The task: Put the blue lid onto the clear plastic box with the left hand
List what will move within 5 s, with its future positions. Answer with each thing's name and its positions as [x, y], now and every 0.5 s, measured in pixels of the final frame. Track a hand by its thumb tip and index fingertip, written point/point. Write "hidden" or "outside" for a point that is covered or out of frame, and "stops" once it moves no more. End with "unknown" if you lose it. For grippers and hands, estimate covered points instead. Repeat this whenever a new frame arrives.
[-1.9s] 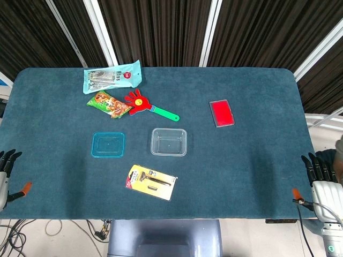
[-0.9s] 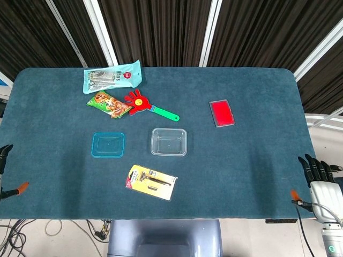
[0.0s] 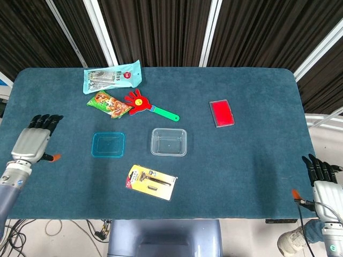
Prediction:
blue translucent lid: [108, 145] [108, 145] [108, 145] [108, 145] [108, 145] [108, 145] [108, 145] [108, 145] [108, 145] [109, 143] [118, 136]
left robot hand: [60, 156]/[63, 116] [78, 154]/[82, 118] [90, 157]/[97, 124] [99, 160]/[108, 127] [104, 160]/[113, 128] [104, 160]/[114, 128] [104, 160]/[115, 128] [105, 160]/[114, 127] [105, 160]/[114, 127] [105, 157]/[113, 125] [114, 151]/[121, 117]

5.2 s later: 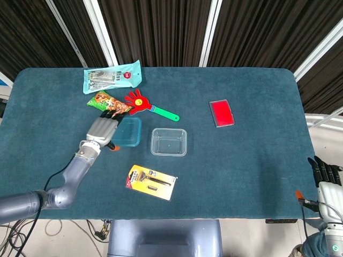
blue translucent lid: [123, 132] [155, 134] [167, 138] [167, 139] [168, 141] stops
left robot hand: [119, 148]/[126, 112] [149, 150]/[159, 114] [161, 154]/[170, 118] [161, 154]/[170, 119] [163, 156]/[172, 121] [165, 157]/[174, 123] stops

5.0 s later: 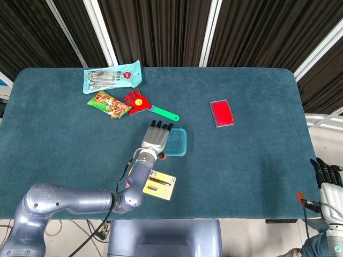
left robot hand: [166, 157]/[173, 124] [165, 157]/[173, 124] [162, 158]/[173, 125] [163, 158]/[176, 125] [167, 150]/[177, 128] [172, 134]/[173, 132] [177, 131]/[176, 132] [181, 133]/[182, 131] [181, 134]/[184, 132] stops

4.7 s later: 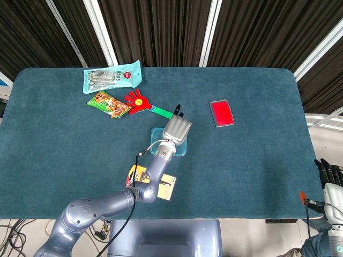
left robot hand: [182, 134]/[185, 133] [183, 135]/[186, 133] [183, 136]/[186, 134] [183, 136]/[186, 134] [182, 137]/[185, 134] [183, 136]/[188, 131] [183, 135]/[192, 126] [162, 142]/[170, 132] [171, 147]/[179, 138] [177, 152]/[185, 143] [180, 154]/[188, 146]
right robot hand: [301, 192]/[315, 160] [301, 193]/[315, 160] [302, 193]/[315, 161] [302, 192]/[316, 160] [301, 191]/[315, 159] [302, 192]/[315, 160] [302, 192]/[316, 160] [301, 190]/[311, 157] [300, 190]/[307, 157] stops

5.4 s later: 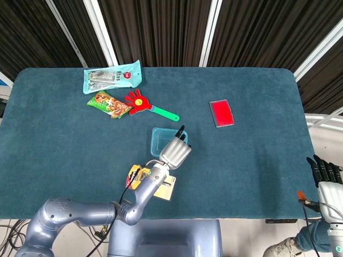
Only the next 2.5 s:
left robot hand: [182, 155]/[189, 148] [182, 156]/[189, 148] [179, 153]/[187, 145] [156, 145]/[162, 132] [96, 141]/[96, 118] [43, 175]/[36, 150]
right robot hand: [299, 191]/[307, 157] [299, 190]/[307, 157] [299, 190]/[308, 157] [300, 190]/[308, 157] [300, 189]/[306, 156] [297, 189]/[300, 156]

